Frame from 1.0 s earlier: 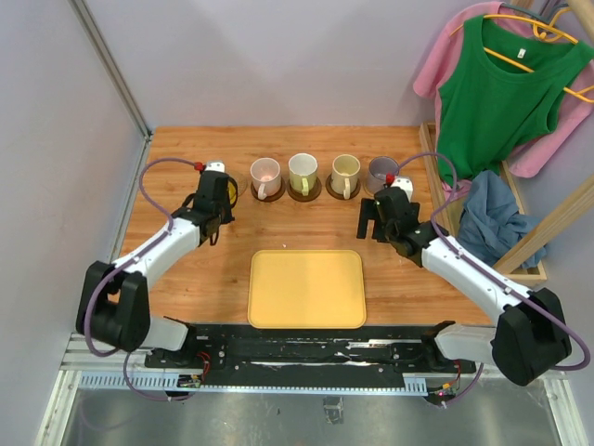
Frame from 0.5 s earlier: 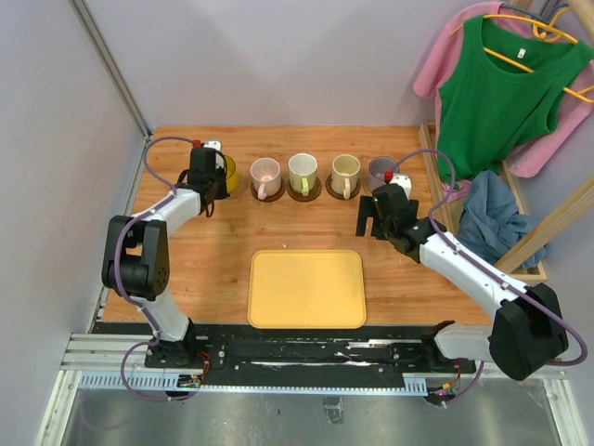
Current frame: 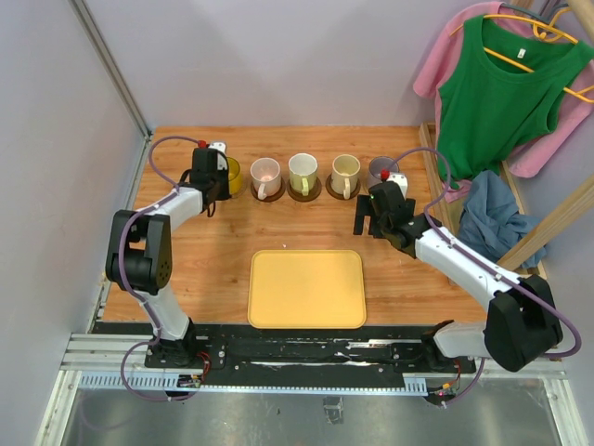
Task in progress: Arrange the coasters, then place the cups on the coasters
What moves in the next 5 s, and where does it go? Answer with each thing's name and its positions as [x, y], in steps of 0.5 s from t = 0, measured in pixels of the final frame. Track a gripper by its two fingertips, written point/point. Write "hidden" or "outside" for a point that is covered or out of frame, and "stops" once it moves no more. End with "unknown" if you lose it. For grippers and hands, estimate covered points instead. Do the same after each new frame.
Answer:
robot's left gripper: [222, 190]/[226, 190] [223, 190]/[227, 190] [221, 191]/[225, 190] [221, 190]/[226, 190] [223, 190]/[228, 190] [212, 184]/[233, 183] [206, 187]/[231, 185] [198, 197]/[228, 190] [179, 206]/[212, 197] [174, 217]/[207, 205] [168, 223]/[201, 210]
robot's right gripper: [360, 224]/[393, 227] [360, 224]/[392, 227] [359, 226]/[391, 229] [358, 227]/[390, 230] [357, 228]/[389, 230] [356, 229]/[388, 231] [355, 229]/[387, 232] [368, 218]/[400, 224] [421, 213]/[452, 230] [449, 219]/[481, 242] [448, 224]/[480, 246]

